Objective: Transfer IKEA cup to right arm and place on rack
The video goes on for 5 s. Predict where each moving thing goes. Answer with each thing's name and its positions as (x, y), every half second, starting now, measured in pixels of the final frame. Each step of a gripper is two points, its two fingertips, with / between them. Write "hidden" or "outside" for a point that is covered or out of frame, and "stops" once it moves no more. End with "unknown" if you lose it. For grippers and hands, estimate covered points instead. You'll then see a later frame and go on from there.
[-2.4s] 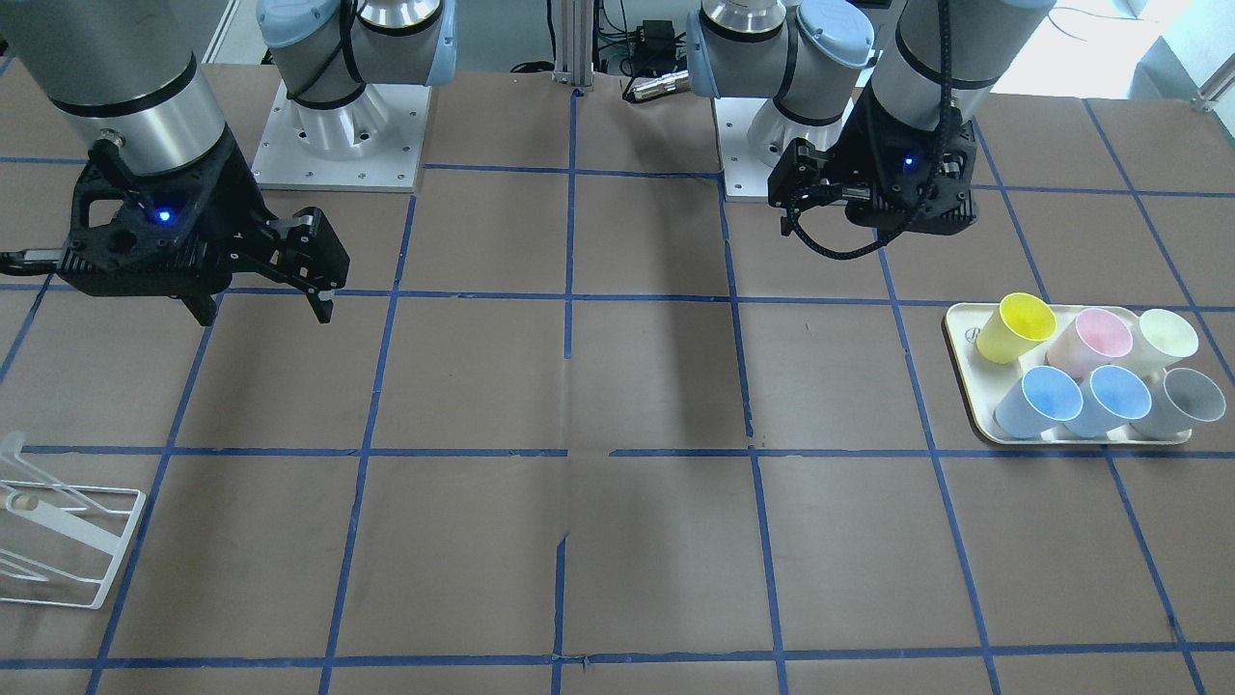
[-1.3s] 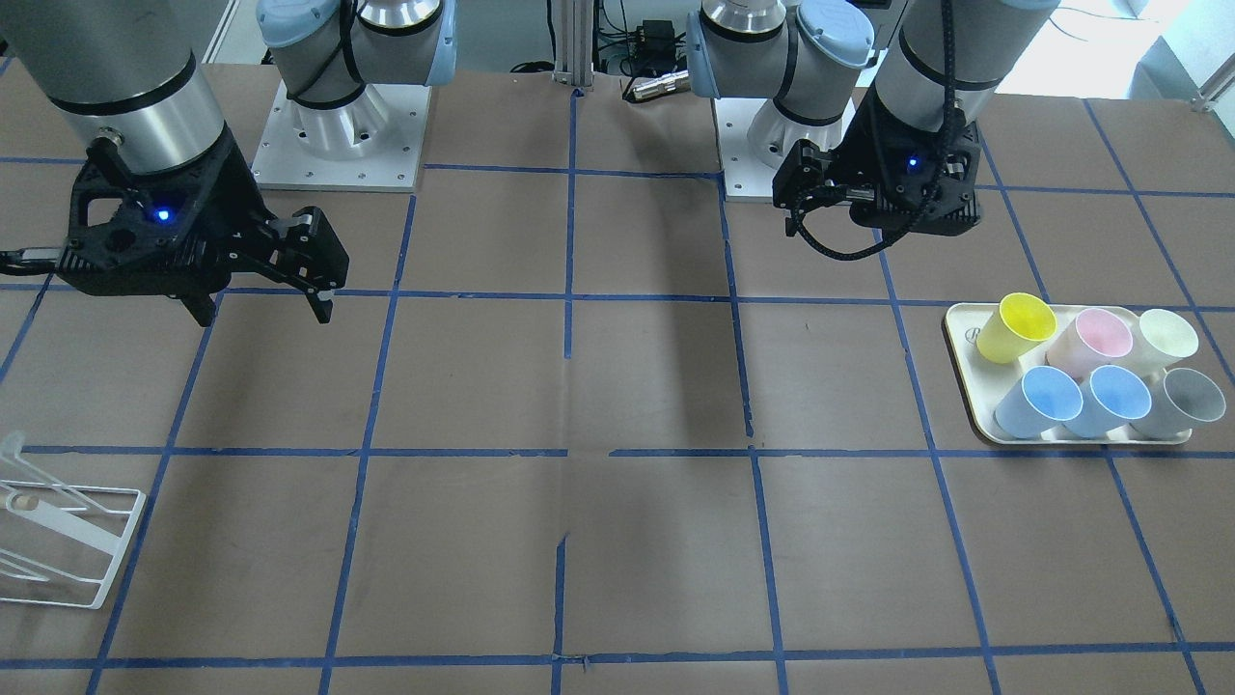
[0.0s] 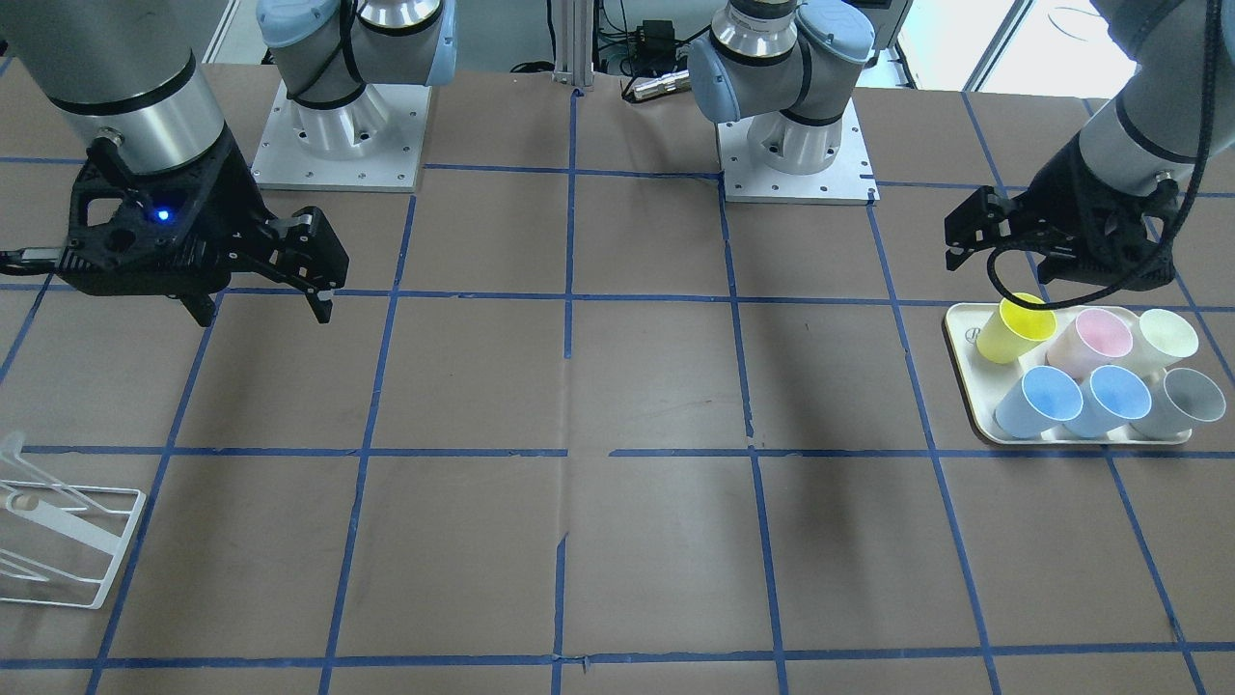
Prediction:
yellow cup: (1015, 326) (1015, 326) (1015, 326) (1015, 326) (1015, 326) (1015, 326) (1012, 326) (1008, 325) (1004, 321) (1010, 316) (986, 316)
robot's left gripper: (1035, 279)/(951, 267) (1083, 302)/(1004, 276) (1099, 323)/(1029, 291) (1120, 353)/(1050, 321) (1098, 356)/(1048, 329) (1078, 352)/(1039, 328) (1069, 350)/(1032, 326) (1060, 351)/(1028, 329) (1037, 337)/(1036, 336) (1042, 325)/(1040, 324) (1035, 334)/(1034, 333)

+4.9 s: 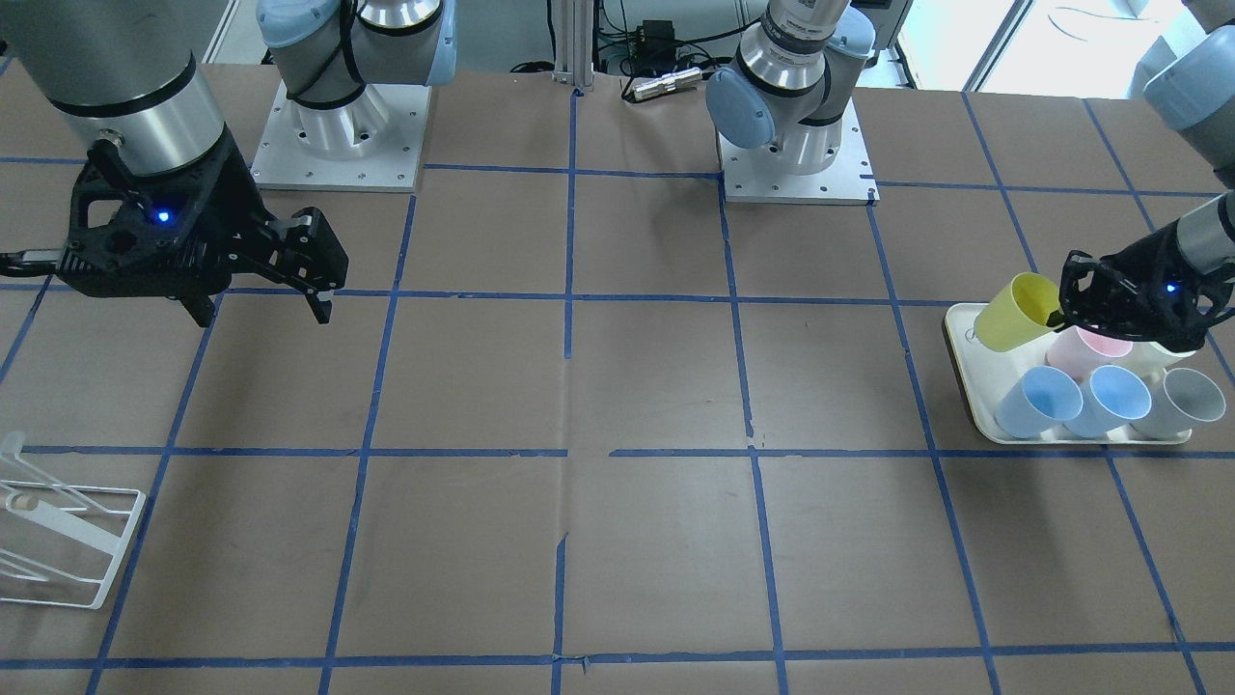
yellow cup: (1015, 313) (878, 327) (741, 342) (630, 307) (527, 256) (459, 229) (426, 224) (419, 221) (412, 219) (405, 216) (396, 207)
robot's left gripper: (1048, 327)/(1046, 326) (931, 367)/(930, 366) (776, 362)/(775, 361) (637, 316)/(637, 315) (543, 267)/(543, 266) (482, 235)/(482, 234) (459, 240)/(459, 239) (441, 229)/(441, 228) stops
robot's right gripper: (322, 316)/(214, 319) (321, 312)/(213, 315) (320, 312)/(211, 315) (324, 303)/(225, 311) (240, 247)/(170, 280) (231, 170)/(208, 234) (263, 121)/(264, 198) (290, 161)/(299, 231) (319, 160)/(331, 235) (352, 162)/(361, 239) (352, 179)/(358, 255)

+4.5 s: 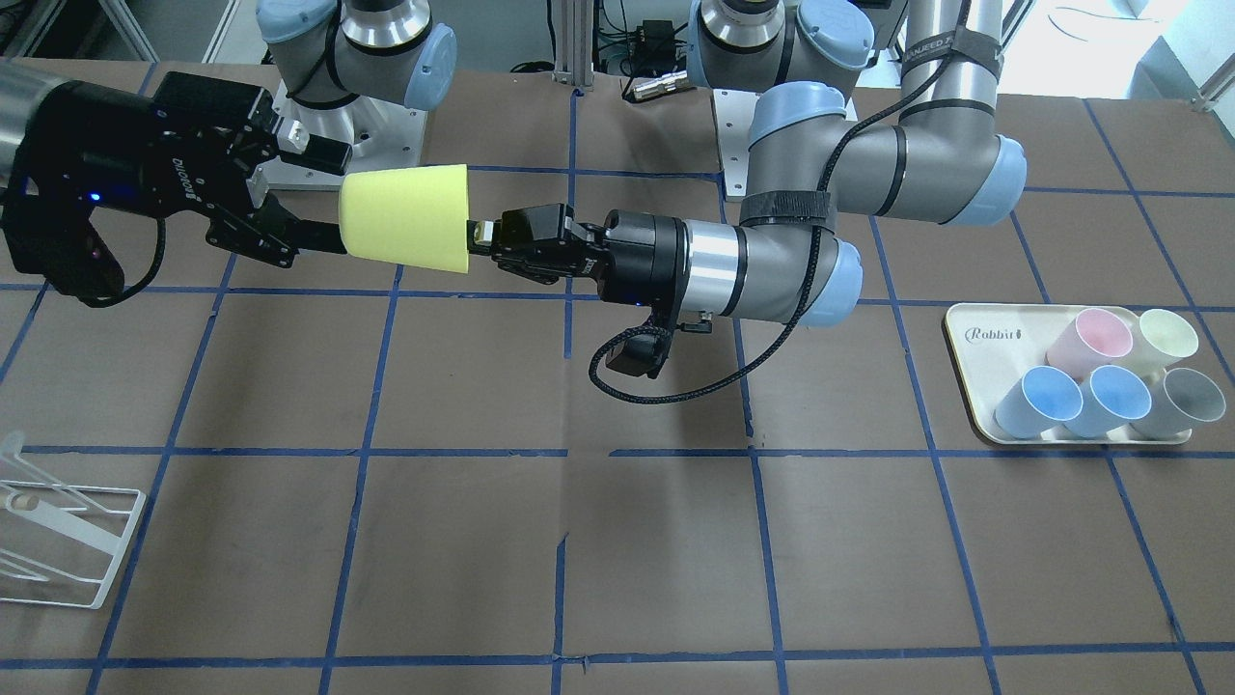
yellow cup: (405, 216) (396, 208) (387, 199) (382, 198) (383, 201) (384, 203) (367, 210) (276, 266) (182, 319) (70, 357) (10, 392)
robot's left gripper: (438, 235)/(438, 234) (434, 227)/(434, 226) (424, 217)/(424, 217) (415, 215)/(415, 214) (415, 216)/(415, 215) (421, 227)/(421, 206) (499, 276)/(496, 249) (653, 345)/(617, 336) (823, 347)/(753, 351) (915, 291)/(831, 300) (901, 264)/(810, 269)
robot's right gripper: (352, 162)/(361, 239) (352, 179)/(358, 255) (353, 176)/(360, 252) (354, 172)/(360, 248) (366, 184)/(370, 238) (366, 182)/(369, 236) (361, 182)/(362, 234) (327, 224)/(300, 260) (179, 315)/(118, 324) (35, 350)/outside outside

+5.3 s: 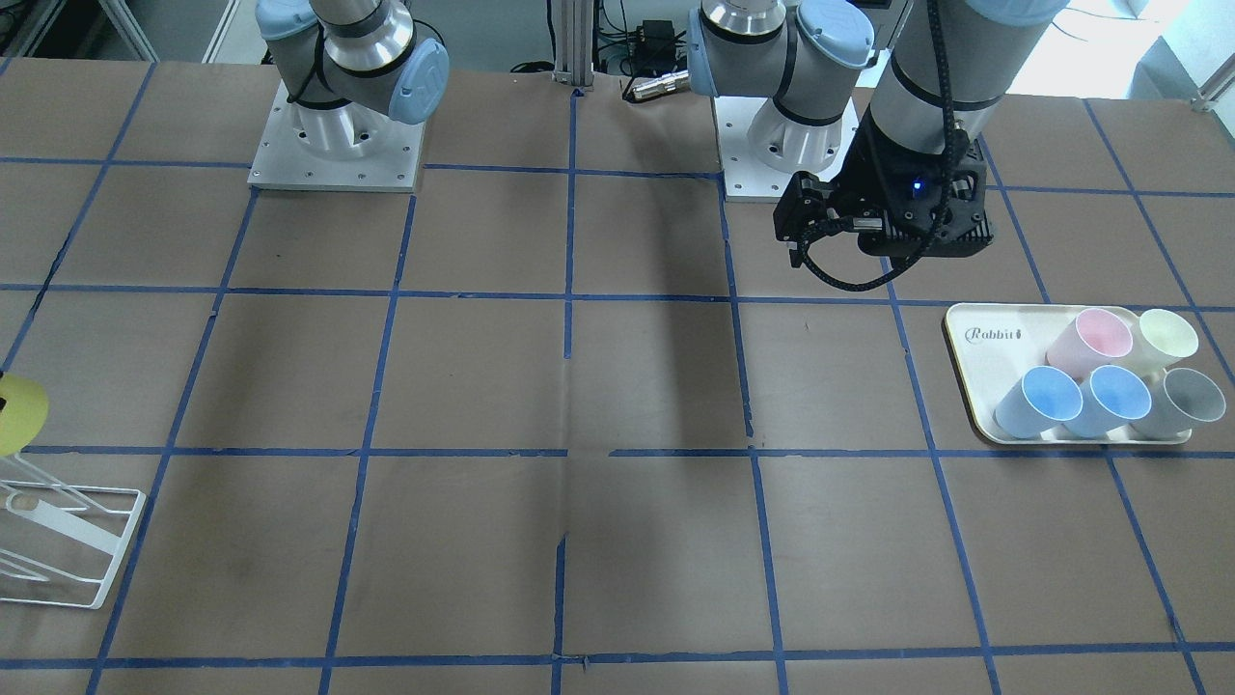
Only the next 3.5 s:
yellow cup: (6, 411) (3, 425) (9, 435) (21, 442) (33, 448) stops
robot's right gripper: outside outside outside (17, 457)/outside (19, 451)/outside (14, 345)/outside (108, 257)/(4, 257) (285, 246)/(181, 243)

